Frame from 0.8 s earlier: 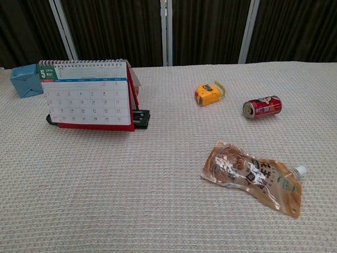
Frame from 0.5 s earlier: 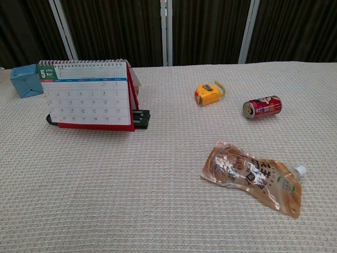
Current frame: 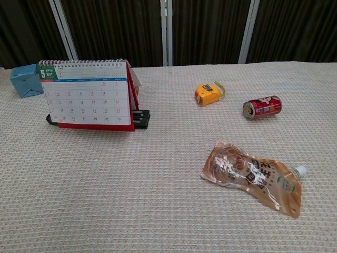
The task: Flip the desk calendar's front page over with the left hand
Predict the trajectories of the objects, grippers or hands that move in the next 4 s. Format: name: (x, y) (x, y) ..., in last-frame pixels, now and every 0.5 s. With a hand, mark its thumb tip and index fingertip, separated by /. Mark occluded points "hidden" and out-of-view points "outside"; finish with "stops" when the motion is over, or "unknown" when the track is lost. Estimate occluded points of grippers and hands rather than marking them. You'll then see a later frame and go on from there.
desk calendar front page: (86, 94) (86, 94) (86, 94) (85, 94) (84, 83) (82, 47) (82, 28) (86, 42) (97, 79)
left robot hand: outside outside (10, 154)/(36, 110) (30, 159)/(52, 119) (44, 151)/(64, 109) (54, 106)/(74, 69) (53, 34)/(56, 10) (48, 94)/(62, 40) (42, 102)/(59, 53)

